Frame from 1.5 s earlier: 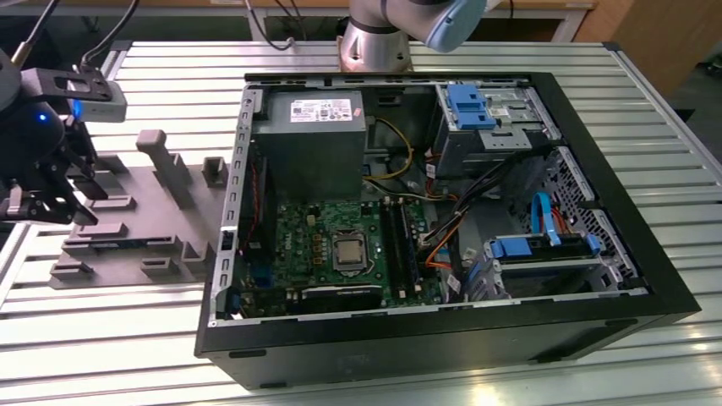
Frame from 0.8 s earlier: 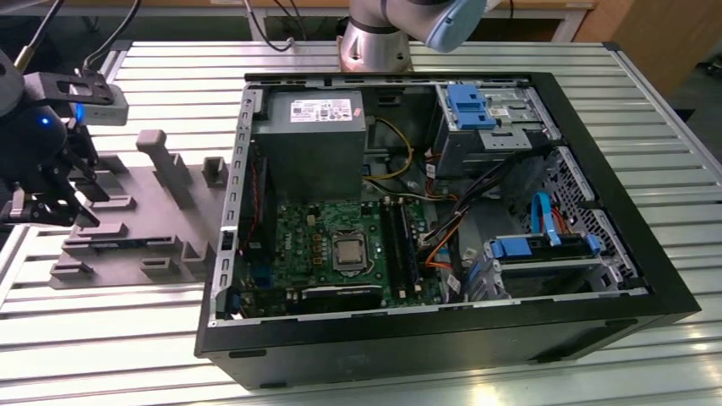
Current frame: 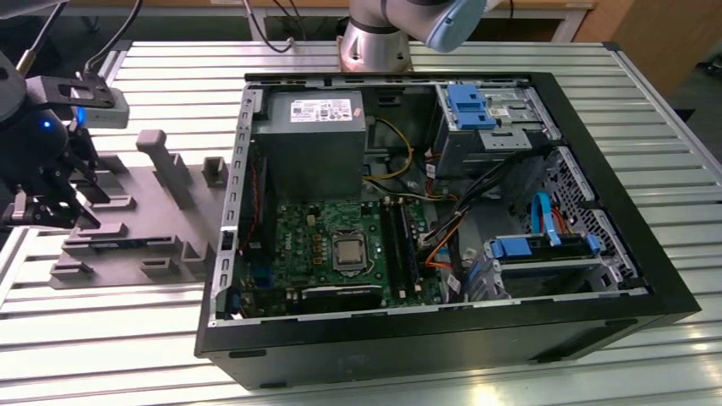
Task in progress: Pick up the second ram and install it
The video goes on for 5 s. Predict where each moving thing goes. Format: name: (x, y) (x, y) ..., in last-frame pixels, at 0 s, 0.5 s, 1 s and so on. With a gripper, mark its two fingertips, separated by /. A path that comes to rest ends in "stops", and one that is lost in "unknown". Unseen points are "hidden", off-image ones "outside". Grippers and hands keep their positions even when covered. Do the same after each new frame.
gripper: (105, 207)/(96, 230) (105, 208)/(97, 231) (105, 208)/(97, 231) (106, 208)/(97, 231) (108, 211)/(100, 234) (111, 214)/(103, 237) (111, 214)/(103, 237) (111, 215)/(103, 237) (111, 216)/(103, 239) (113, 221)/(105, 243) (114, 224)/(107, 246)

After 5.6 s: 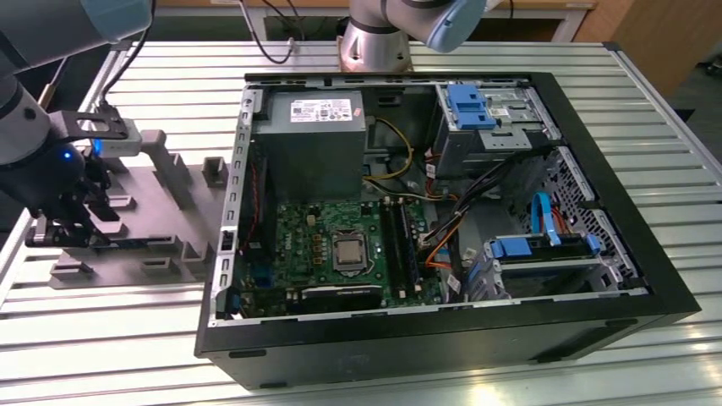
gripper: (114, 224)/(107, 247) (115, 226)/(107, 249) (116, 231)/(109, 253) (118, 234)/(111, 256) (118, 238)/(112, 255) (119, 239)/(114, 255) (120, 242)/(116, 253) stops

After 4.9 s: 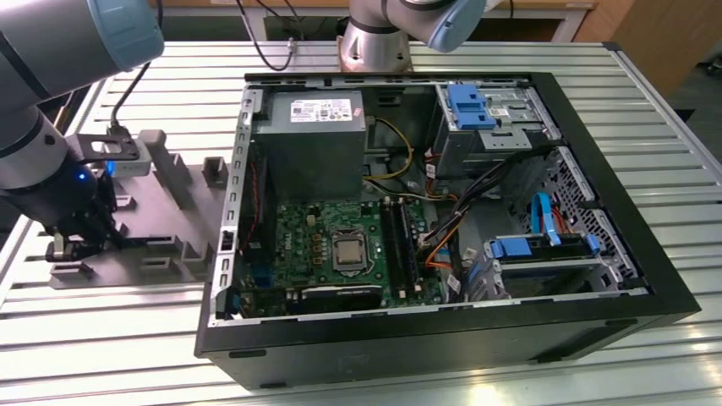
RAM stick: (120, 244) (120, 244) (120, 244) (119, 243) (117, 241) (115, 239) (114, 238) (112, 237) (111, 235) stops
gripper: (120, 245)/(118, 250) (120, 246)/(119, 250) (120, 246)/(119, 249) (120, 246)/(119, 249) (118, 245)/(117, 247) (115, 242)/(114, 244) (113, 240)/(113, 243) (113, 240)/(112, 242) (112, 239)/(112, 242) stops

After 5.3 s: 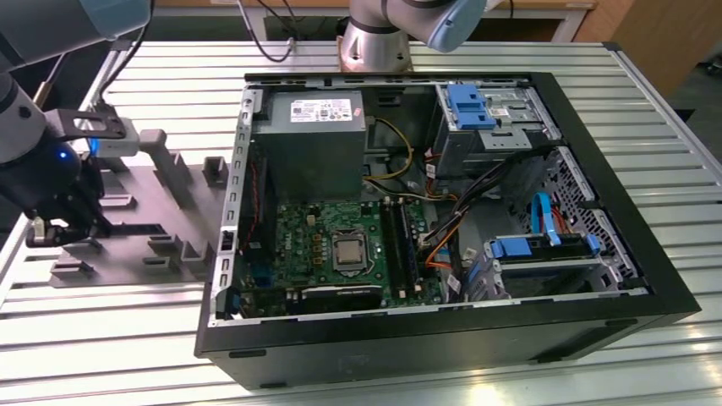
RAM stick: (107, 231) (106, 229) (104, 228) (103, 226) (101, 224) (100, 222) (99, 222) stops
gripper: (108, 235)/(107, 237) (106, 233)/(105, 236) (105, 232)/(104, 234) (103, 230)/(102, 233) (102, 229)/(101, 231) (100, 227)/(99, 230) (99, 226)/(98, 229) stops

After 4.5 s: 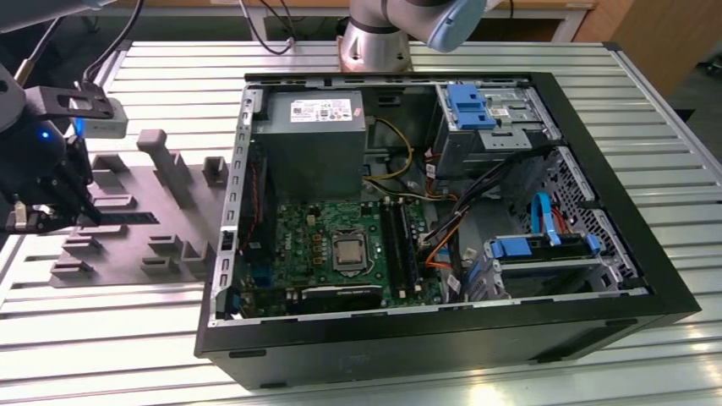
RAM stick: (96, 219) (95, 218) (94, 217) (91, 215) (86, 210) (80, 204) (73, 197) (65, 189) (55, 178) (48, 170) (36, 158)
gripper: (97, 224)/(96, 227) (96, 223)/(95, 226) (95, 223)/(94, 225) (94, 221)/(93, 224) (90, 218)/(89, 220) (83, 211)/(82, 214) (75, 203)/(74, 206) (67, 195)/(66, 198) (59, 187)/(57, 190) (49, 178)/(48, 181) (39, 168)/(38, 171)

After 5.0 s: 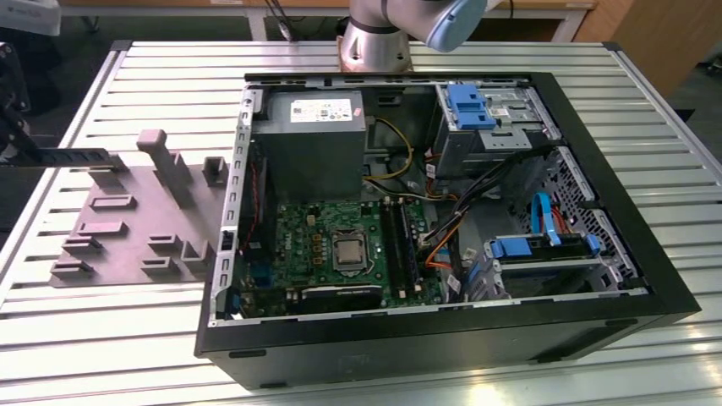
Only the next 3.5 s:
RAM stick: (36, 158) (27, 148) (19, 140) (12, 132) (26, 132) (40, 131) (54, 131) (67, 131)
gripper: (39, 168)/(38, 171) (28, 157)/(27, 160) (20, 149)/(18, 152) (14, 143)/(12, 146) (13, 143)/(12, 146) (17, 143)/(16, 146) (39, 142)/(37, 145) (64, 141)/(63, 144)

